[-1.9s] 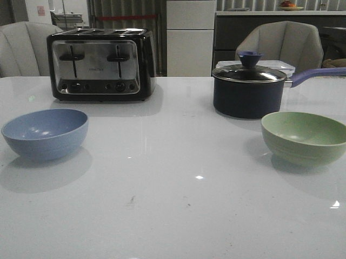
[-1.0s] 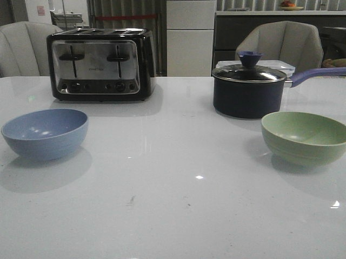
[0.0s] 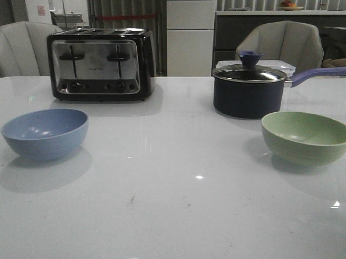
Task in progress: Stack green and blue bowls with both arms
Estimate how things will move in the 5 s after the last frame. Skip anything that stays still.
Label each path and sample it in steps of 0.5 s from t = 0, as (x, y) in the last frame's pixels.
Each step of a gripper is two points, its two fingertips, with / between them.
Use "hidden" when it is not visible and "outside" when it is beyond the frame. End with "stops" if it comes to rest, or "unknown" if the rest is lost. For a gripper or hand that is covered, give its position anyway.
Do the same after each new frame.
green bowl: (305, 139) (305, 139) (305, 139) (305, 139) (305, 139) (300, 134) (278, 115) (235, 133) (188, 160) (180, 165) (180, 165)
robot's right gripper: outside outside outside outside (333, 137)/outside (336, 142)/outside (317, 120)/(329, 121) (221, 132)/(232, 131) (208, 158)/(219, 156) (197, 108)/(218, 105) (269, 72)/(290, 65)

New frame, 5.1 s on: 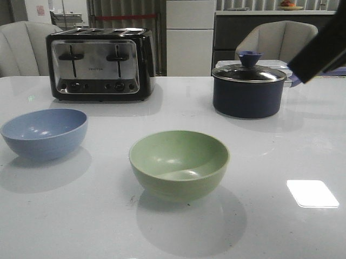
blue bowl: (45, 134) (45, 134) (45, 134) (44, 134) (45, 121) (91, 91) (164, 101) (180, 145) (183, 151) stops
robot's left gripper: outside outside outside (1, 139)/(29, 136) (15, 138)/(23, 137) (54, 76)/(61, 76) (145, 94)/(151, 96) (150, 138)/(157, 140) (144, 113)/(164, 117) (49, 6)/(72, 8) outside
robot's right gripper: (287, 77)/(308, 69) (324, 73)/(345, 63) (324, 73)/(345, 63) (325, 74)/outside (325, 74)/outside (325, 74)/outside (325, 74)/outside (325, 74)/outside (325, 74)/outside (325, 74)/outside (326, 73)/outside

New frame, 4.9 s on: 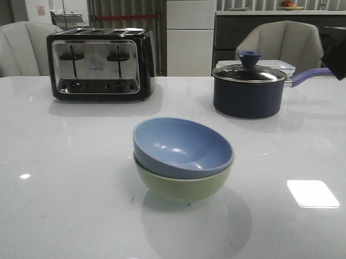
robot's right gripper: (324, 73)/outside (339, 91)/outside (342, 90)/outside (342, 90)/outside (342, 90)/outside (342, 90)/outside (342, 90)/outside outside outside outside outside

